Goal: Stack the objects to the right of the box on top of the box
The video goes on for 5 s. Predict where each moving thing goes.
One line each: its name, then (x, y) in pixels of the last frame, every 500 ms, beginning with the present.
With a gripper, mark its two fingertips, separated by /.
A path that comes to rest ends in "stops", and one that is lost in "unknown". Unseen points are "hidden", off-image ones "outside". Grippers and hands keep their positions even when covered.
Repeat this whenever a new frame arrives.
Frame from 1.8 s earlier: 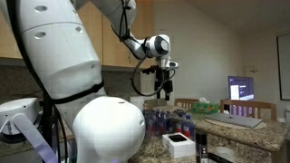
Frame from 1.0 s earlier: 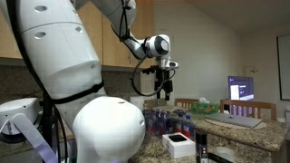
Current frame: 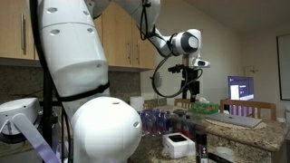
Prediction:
black spray can: (202, 150) (202, 150) (202, 150) (202, 150) (202, 150) (202, 149) (202, 149) (202, 149) (194, 129) (183, 108) (179, 110)
gripper: (193, 103)/(185, 100) (199, 116)/(195, 112) (202, 125)/(203, 122) (195, 127)/(197, 124) (192, 134)/(196, 131) (199, 136)/(203, 130) (201, 138)/(204, 133) (200, 139)/(203, 135) (196, 123)/(198, 119) (182, 94)/(181, 93) (180, 97)/(178, 97)

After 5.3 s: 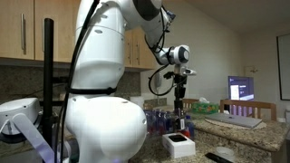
black spray can: (179, 117) (179, 122) (178, 125) stops
gripper: (180, 105)/(177, 104) (180, 112)/(178, 110) (178, 114)/(176, 113) (179, 114)/(175, 111) (184, 104)/(180, 101) (200, 90)/(196, 87) (219, 103)/(214, 99) (228, 128)/(220, 123) (233, 144)/(223, 138) (235, 155)/(223, 148) (244, 157)/(230, 149)

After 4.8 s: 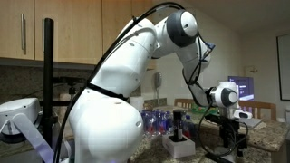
clear tape roll: (225, 153) (225, 153) (225, 153) (224, 153) (224, 153) (225, 155) (222, 156) (211, 138) (200, 120) (195, 106) (176, 107)
black remote control: (220, 160) (220, 160) (220, 160) (220, 160) (221, 161) (223, 161) (230, 161) (234, 161) (237, 161) stops
gripper: (240, 156)/(227, 148) (244, 161)/(229, 153) (238, 161)/(224, 154) (232, 160)/(224, 156) outside/(226, 159) outside/(229, 161) outside/(229, 161) (221, 154)/(218, 152) (210, 125)/(208, 124) (203, 109)/(200, 109) (181, 111)/(179, 110)

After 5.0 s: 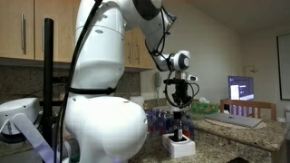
clear tape roll: (176, 107) (174, 108) (175, 107) (177, 108) (178, 108) (179, 111) (178, 135) stops
gripper: (181, 111)/(179, 110) (179, 112)/(177, 111) (180, 111)/(179, 110) (181, 108)/(179, 108) (182, 111)/(180, 110) (183, 112)/(181, 112) (186, 112)/(179, 110) (211, 113)/(202, 109) (231, 147)/(223, 139) (233, 161)/(223, 153) outside/(222, 159)

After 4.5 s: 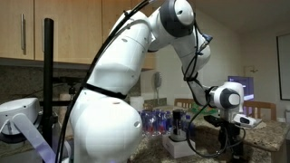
black remote control: (237, 161) (237, 161) (237, 161) (237, 161) hidden hidden hidden (217, 151) (211, 138) (198, 113) (186, 93)
gripper: outside/(224, 153) outside/(222, 160) outside outside outside outside outside outside/(207, 160) (203, 132)/(199, 128) (188, 99)/(184, 98) (179, 100)/(176, 99)

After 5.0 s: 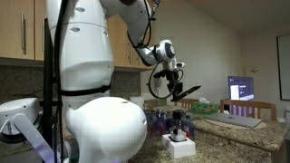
black remote control: (186, 93) (180, 100) (174, 106) (173, 110) stops
gripper: (179, 100)/(176, 99) (168, 111)/(165, 110) (164, 113)/(161, 112) (166, 113)/(162, 112) (168, 113)/(164, 112) (169, 113)/(165, 112) (169, 113)/(165, 112) (168, 113)/(165, 112) (170, 112)/(163, 110) (174, 105)/(166, 103) (190, 81)/(181, 81)

